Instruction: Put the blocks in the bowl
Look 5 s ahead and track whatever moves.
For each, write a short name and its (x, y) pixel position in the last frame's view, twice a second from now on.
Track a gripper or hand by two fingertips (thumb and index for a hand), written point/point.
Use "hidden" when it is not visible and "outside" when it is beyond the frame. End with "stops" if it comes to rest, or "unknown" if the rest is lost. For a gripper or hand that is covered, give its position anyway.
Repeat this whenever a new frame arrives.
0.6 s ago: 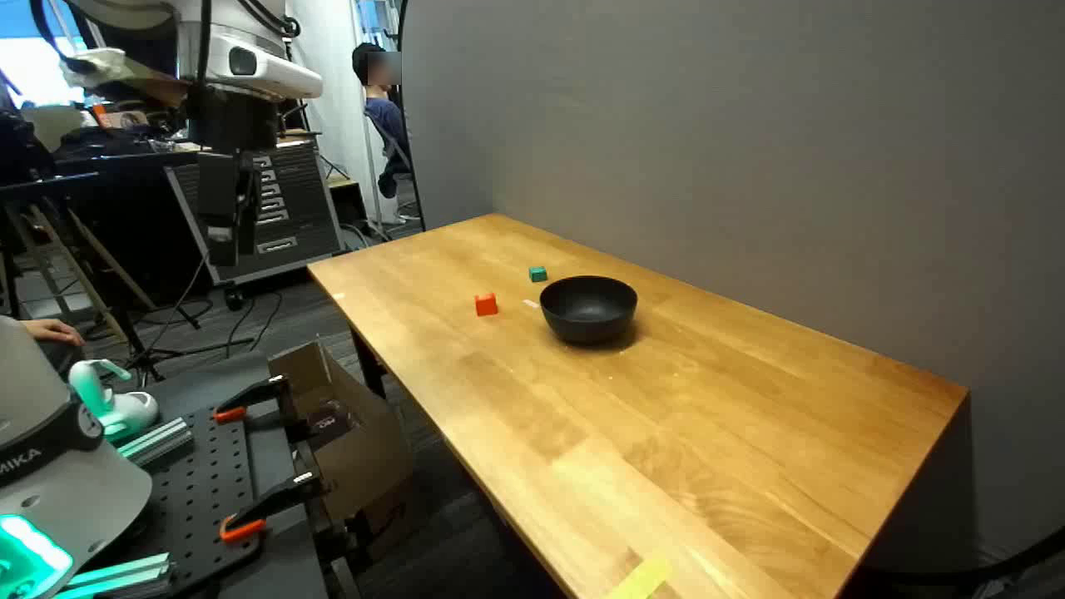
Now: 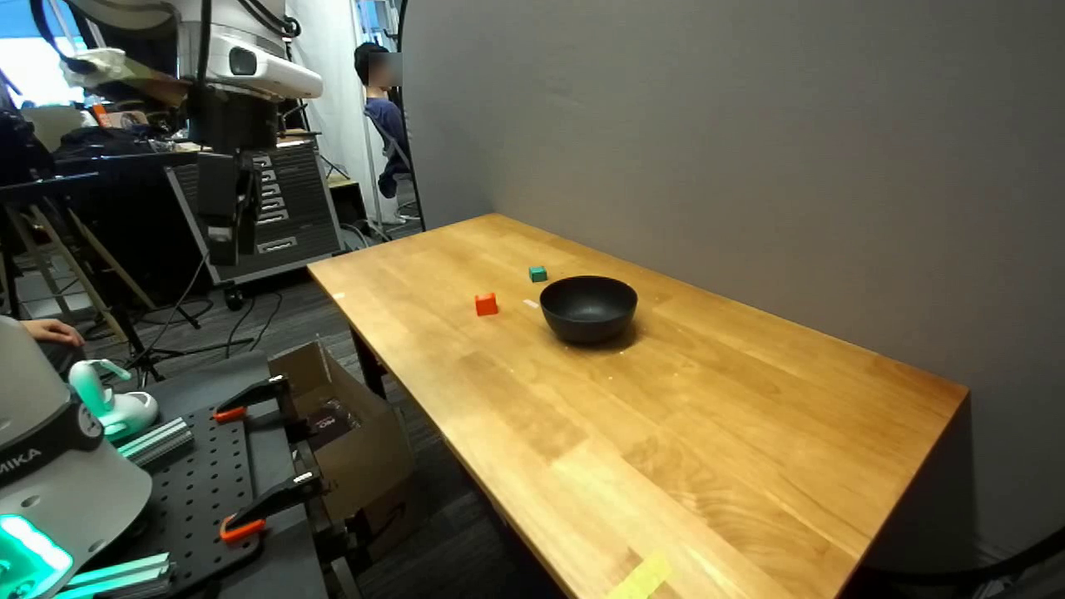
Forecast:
red block: (486, 304) (486, 304) (486, 304) (486, 304) (486, 304) (486, 304) (491, 302) (518, 295) (532, 278) (576, 309) (587, 311)
human hand on the left: outside outside outside (13, 206)/(38, 223) (20, 205)/(42, 218) (20, 206)/(42, 221) outside outside outside outside (17, 173)/(38, 188)
gripper: (227, 264)/(245, 255) (336, 275)/(348, 259) (404, 296)/(413, 276) (465, 309)/(469, 289) (482, 313)/(485, 293) (485, 313)/(487, 294) (493, 312)/(494, 304) (524, 304)/(528, 298) (538, 288)/(543, 283) (552, 284)/(560, 275) (509, 284)/(515, 268)

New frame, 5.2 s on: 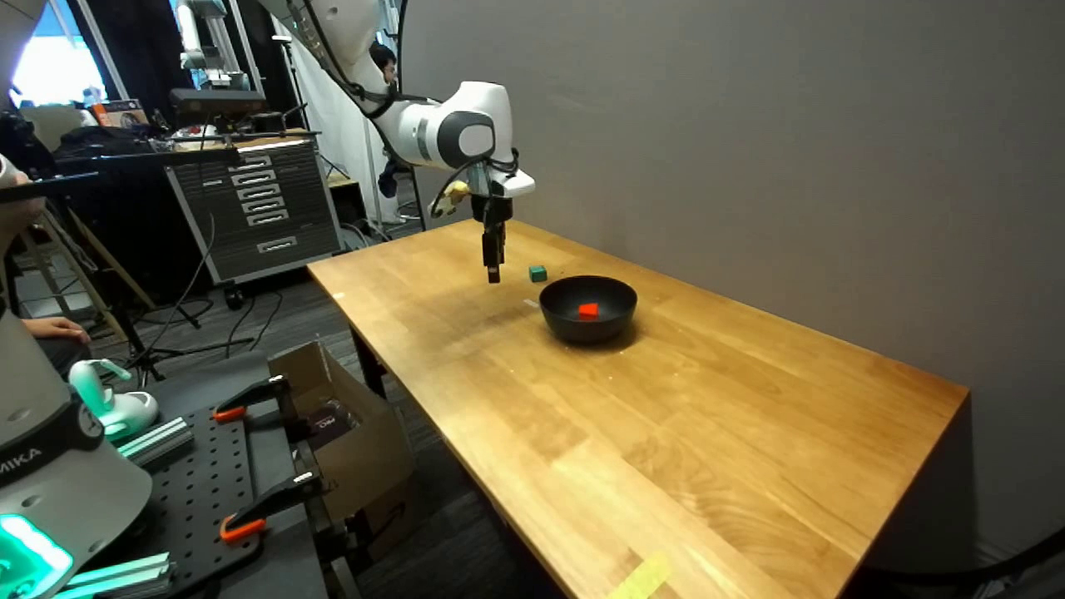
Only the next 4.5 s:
green block: (538, 273) (538, 273) (538, 273) (538, 273) (542, 274) (549, 266) (560, 250) (577, 232) (571, 284) (577, 308)
human hand on the left: (17, 173)/(38, 188) (47, 158)/(81, 169) (78, 154)/(103, 155) (110, 155)/(131, 154) outside outside outside outside outside outside
gripper: (496, 281)/(500, 264) (502, 291)/(495, 273) (518, 293)/(502, 277) (540, 283)/(522, 270) (552, 288)/(538, 277) (550, 282)/(545, 277) (563, 254)/(559, 251) (582, 236)/(581, 235) (573, 254)/(576, 255) (532, 259)/(536, 257)

